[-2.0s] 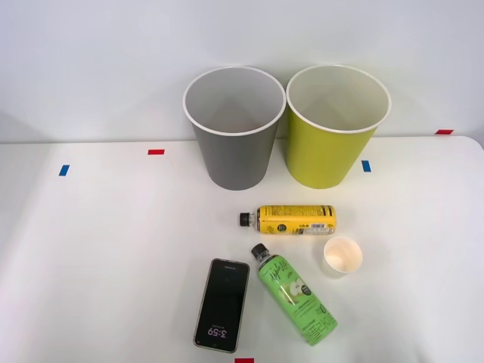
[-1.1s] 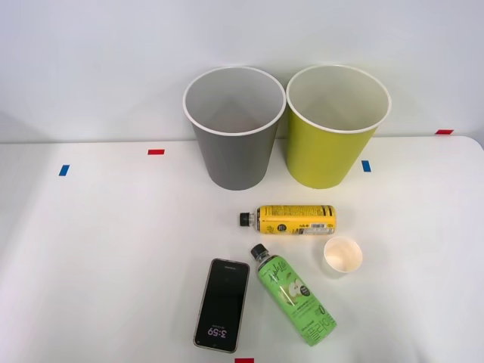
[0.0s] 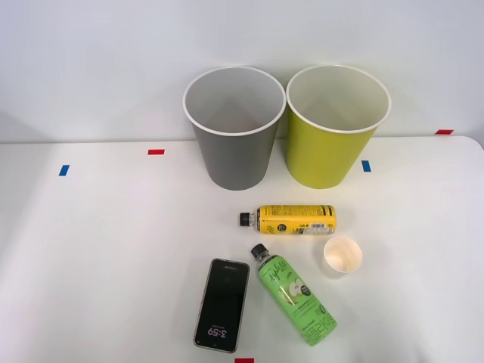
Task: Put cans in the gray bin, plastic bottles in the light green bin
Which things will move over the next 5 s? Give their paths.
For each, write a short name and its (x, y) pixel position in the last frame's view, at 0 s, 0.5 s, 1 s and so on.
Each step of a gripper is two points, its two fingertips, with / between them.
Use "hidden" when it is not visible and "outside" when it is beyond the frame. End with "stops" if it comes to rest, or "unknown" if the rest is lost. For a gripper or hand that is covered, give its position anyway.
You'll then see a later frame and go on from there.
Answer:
blue-fingered robot gripper: outside outside (374, 361)/(417, 333) (358, 361)/(398, 325) (338, 358)/(378, 318) (317, 349)/(360, 312) (299, 338)/(343, 302) (283, 323)/(327, 290) (272, 310)/(316, 279) (267, 300)/(314, 271) (262, 291)/(311, 264)

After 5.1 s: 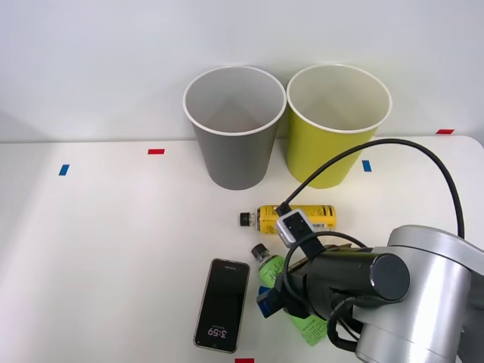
green plastic bottle: (295, 296) (295, 296) (295, 296) (295, 296) (295, 296) (295, 296) (295, 296) (294, 295) (290, 289) (277, 269) (257, 225)
blue-fingered robot gripper: (261, 288)/(310, 262) (260, 287)/(310, 262) (258, 286)/(307, 262) (256, 286)/(304, 262) (256, 288)/(303, 263) (252, 289)/(299, 265) (254, 289)/(298, 266) (261, 287)/(293, 269) (260, 277)/(287, 261) (244, 252)/(273, 236) (222, 205)/(259, 189)

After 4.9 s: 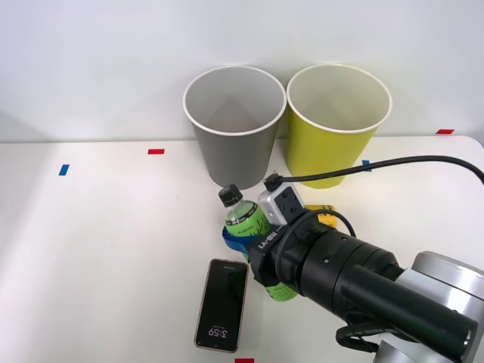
green plastic bottle: (262, 244) (242, 172) (278, 99) (318, 31) (358, 13) (353, 30) (338, 64) (332, 146) (328, 147) stops
blue-fingered robot gripper: (225, 227)/(259, 210) (211, 145)/(259, 132) (261, 70)/(303, 64) (315, 0)/(349, 0) (355, 0)/(386, 0) (343, 0)/(375, 0) (323, 0)/(366, 0) (329, 29)/(382, 14) (363, 86)/(419, 67) (392, 137)/(442, 133) (382, 188)/(425, 188)

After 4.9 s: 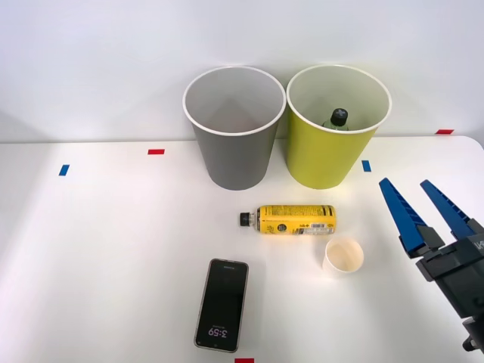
blue-fingered robot gripper: (383, 180)/(424, 181) (375, 238)/(428, 231) (373, 260)/(435, 256) (373, 291)/(439, 287) (371, 340)/(441, 330) outside outside outside outside outside outside

